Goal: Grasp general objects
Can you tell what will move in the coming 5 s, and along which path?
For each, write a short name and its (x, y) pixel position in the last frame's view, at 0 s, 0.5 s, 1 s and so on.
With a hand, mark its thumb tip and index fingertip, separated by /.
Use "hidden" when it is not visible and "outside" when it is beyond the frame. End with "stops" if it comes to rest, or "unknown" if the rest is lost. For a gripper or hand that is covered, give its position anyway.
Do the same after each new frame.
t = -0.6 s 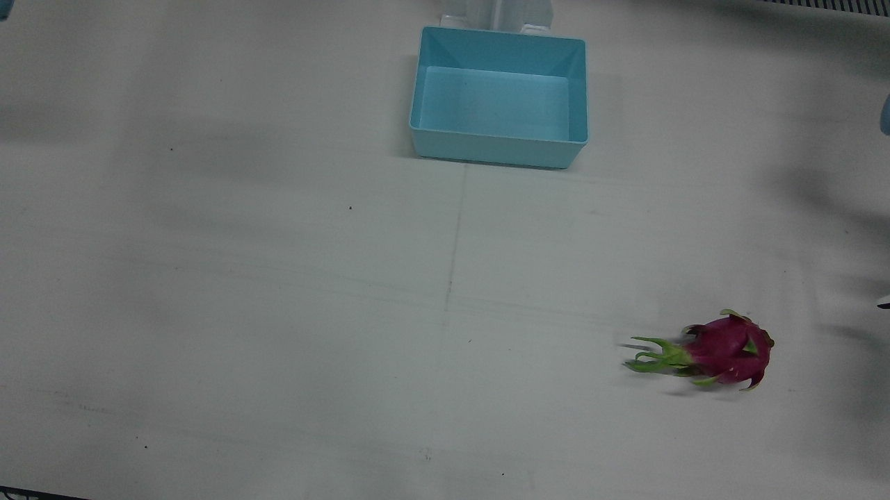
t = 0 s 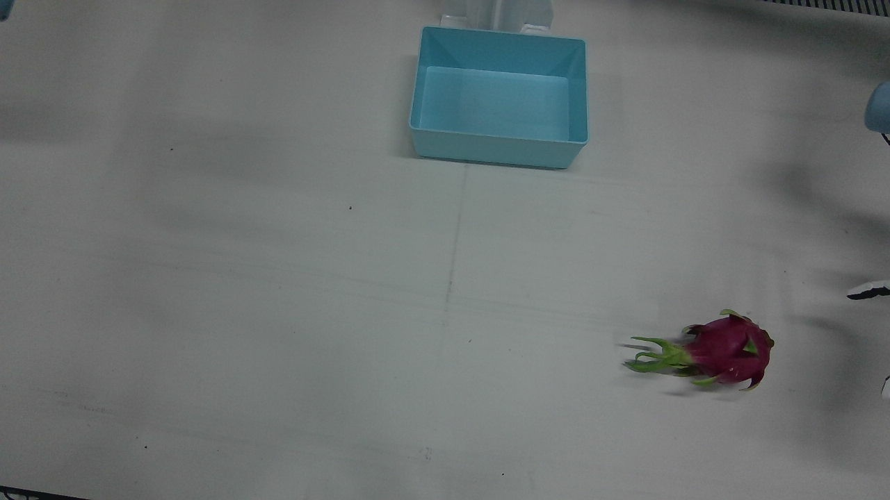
five-fingered robot hand: (848, 296)/(883, 394) (804, 297)/(826, 395) (760, 299)/(769, 395) (724, 301)/(722, 396) (728, 306)/(724, 399) (728, 310)/(722, 402) (721, 311)/(715, 403) (714, 312)/(708, 405) (706, 309)/(703, 396) (697, 304)/(700, 377) (689, 297)/(696, 359)

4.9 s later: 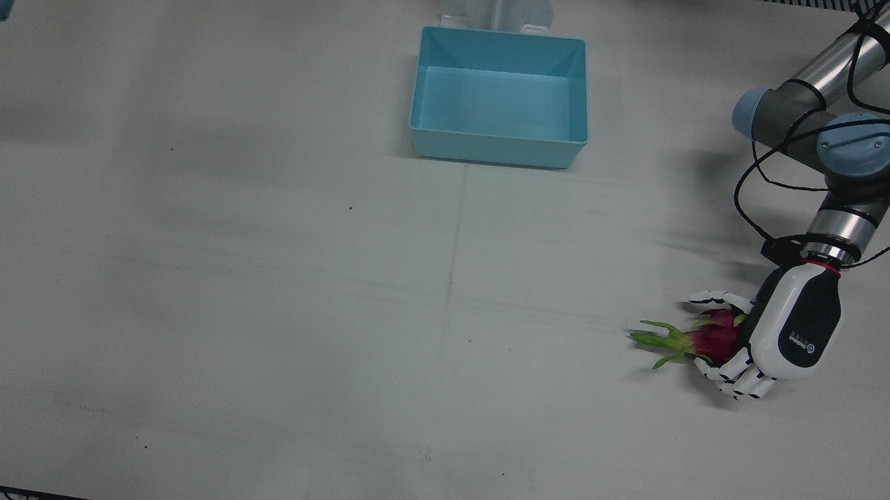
pink dragon fruit: (709, 337) (699, 324) (688, 311) (677, 298) (656, 266) (635, 235) (589, 186) (548, 138) (539, 99) (530, 61) (525, 32)
five-fingered robot hand: (690, 299)/(697, 361) (682, 289)/(687, 344) (675, 279)/(677, 326) (668, 270)/(668, 309) (653, 237)/(643, 275) (639, 204)/(618, 242) (598, 159)/(577, 190) (561, 114)/(540, 141) (552, 78)/(531, 103) (544, 42)/(522, 65) (540, 15)/(518, 36)

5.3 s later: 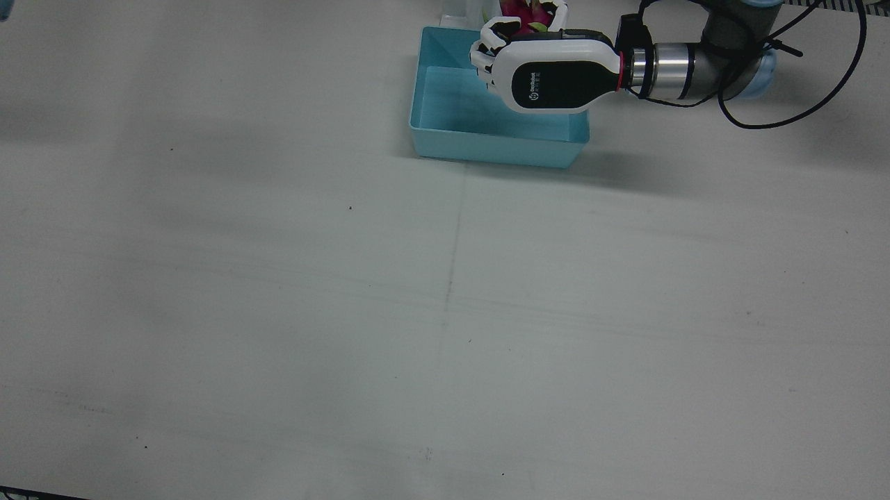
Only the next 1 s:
pink dragon fruit: (524, 17) (510, 54) (497, 92)
five-fingered robot hand: (541, 1)/(519, 21) (546, 3)/(482, 38) (551, 5)/(445, 55)

